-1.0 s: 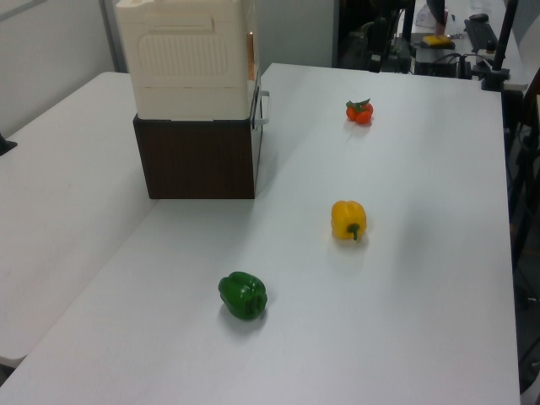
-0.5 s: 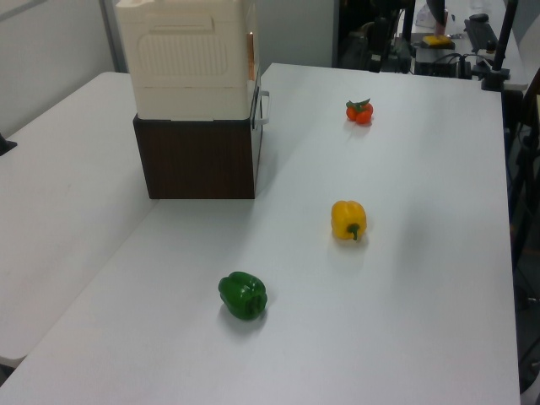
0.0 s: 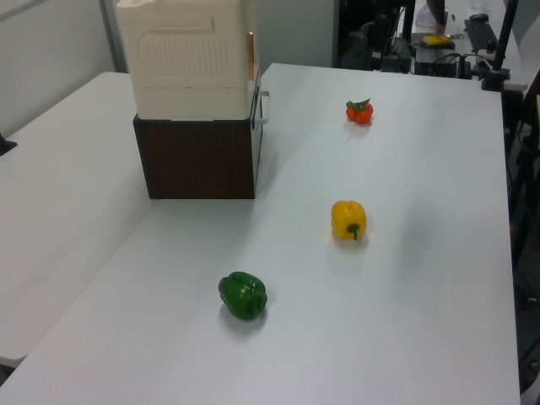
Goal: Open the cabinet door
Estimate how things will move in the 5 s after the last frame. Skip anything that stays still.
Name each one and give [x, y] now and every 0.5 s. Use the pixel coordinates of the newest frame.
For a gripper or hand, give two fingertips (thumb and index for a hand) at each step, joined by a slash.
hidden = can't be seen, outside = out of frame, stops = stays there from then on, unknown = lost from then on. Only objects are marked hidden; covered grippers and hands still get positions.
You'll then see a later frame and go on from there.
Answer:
cream cabinet door with copper handle: [251, 38] [251, 38] [251, 38] [251, 38] [251, 38] [251, 38] [251, 38] [251, 38] [254, 38] [271, 37] [290, 33]
human hand: outside outside outside [534, 35]/[537, 41] [531, 27]/[535, 34] [529, 26]/[534, 33] [529, 27]/[534, 35] [533, 30]/[537, 38] outside outside outside
gripper: [384, 57]/[375, 70] [361, 48]/[351, 61] [319, 43]/[311, 49] [290, 47]/[283, 53] [272, 48]/[267, 55] [257, 47]/[252, 54] [253, 51]/[250, 55] [252, 52]/[251, 54] [261, 53]/[260, 55] [294, 50]/[293, 52] [343, 42]/[334, 49]

